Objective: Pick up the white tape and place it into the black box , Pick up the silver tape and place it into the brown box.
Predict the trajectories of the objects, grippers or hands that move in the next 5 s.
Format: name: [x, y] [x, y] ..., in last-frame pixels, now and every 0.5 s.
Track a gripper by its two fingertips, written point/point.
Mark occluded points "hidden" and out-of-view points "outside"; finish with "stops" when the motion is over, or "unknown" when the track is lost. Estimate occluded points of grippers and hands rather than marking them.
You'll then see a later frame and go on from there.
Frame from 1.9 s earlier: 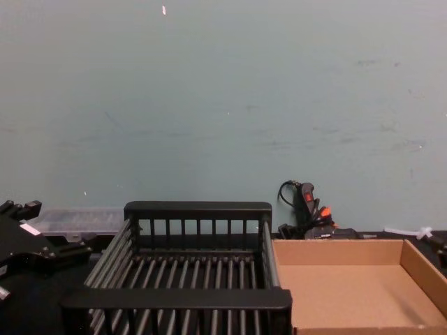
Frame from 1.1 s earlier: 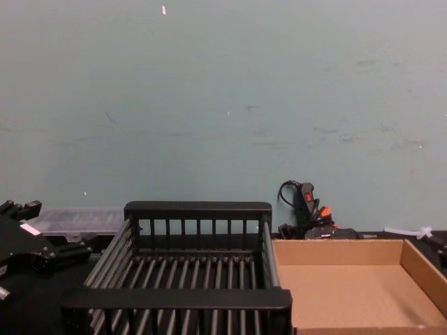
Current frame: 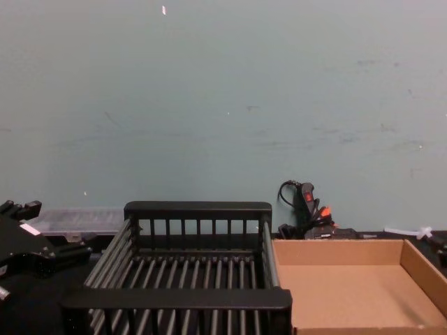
robot's right gripper: [434, 234]/outside [435, 239]/outside [427, 254]/outside [416, 316]/outside outside outside outside outside outside outside outside

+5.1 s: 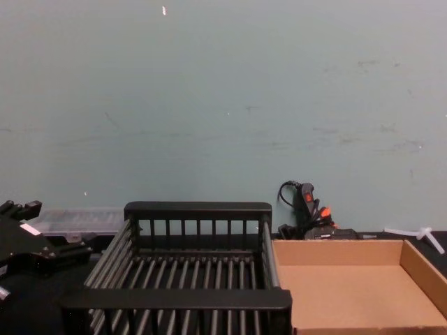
silver tape roll: hidden hidden [408, 334] [409, 261] [392, 235] [381, 235] [373, 254] [365, 273] [366, 280] [368, 287] [369, 289]
robot's right gripper: outside outside [415, 308]/[423, 303] [418, 232]/[427, 228] [405, 199]/[413, 196] [381, 218]/[388, 215] [373, 244]/[380, 241] [371, 250]/[378, 247] [364, 252]/[383, 244] [355, 256]/[392, 241] [354, 247]/[397, 231]

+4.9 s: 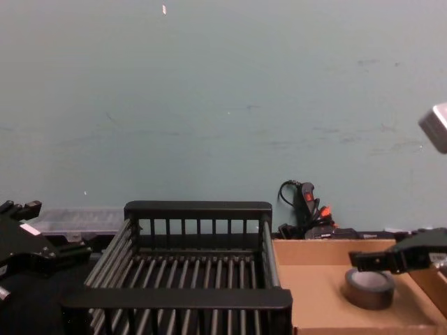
robot's right gripper: [353, 251]/[396, 235] [359, 227]/[404, 211] [362, 262]/[407, 240] [352, 325]/[396, 293] outside/[370, 326] outside outside outside outside outside outside

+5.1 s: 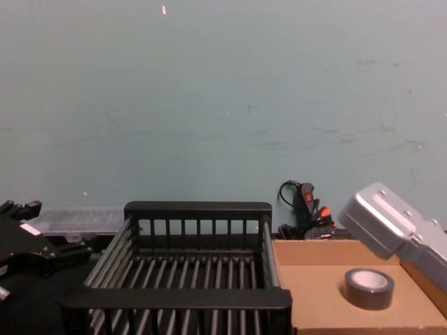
white tape roll: hidden hidden hidden hidden hidden hidden [279, 263] [256, 230] [228, 227] [216, 239] [212, 254]
robot's right gripper: outside outside outside outside outside [305, 284]/[310, 280] [298, 218]/[303, 215] [277, 195]/[282, 193] [246, 195]/[251, 193] [235, 211]/[239, 209] [231, 227]/[236, 225]

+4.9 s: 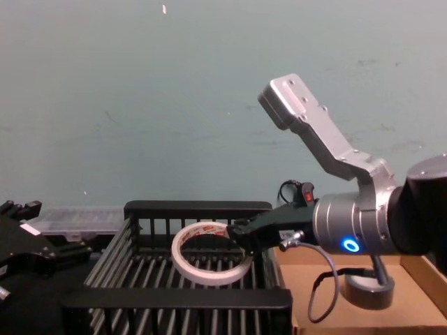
white tape roll: [212, 253] [211, 258] [213, 296] stops
robot's right gripper: [232, 225]/[236, 223] [230, 230]/[235, 227] [224, 232]/[238, 225] [213, 239]/[246, 220] [210, 239]/[252, 216] [235, 205]/[279, 185] [301, 207]/[348, 189] [360, 227]/[410, 208] [373, 247]/[425, 225] stops

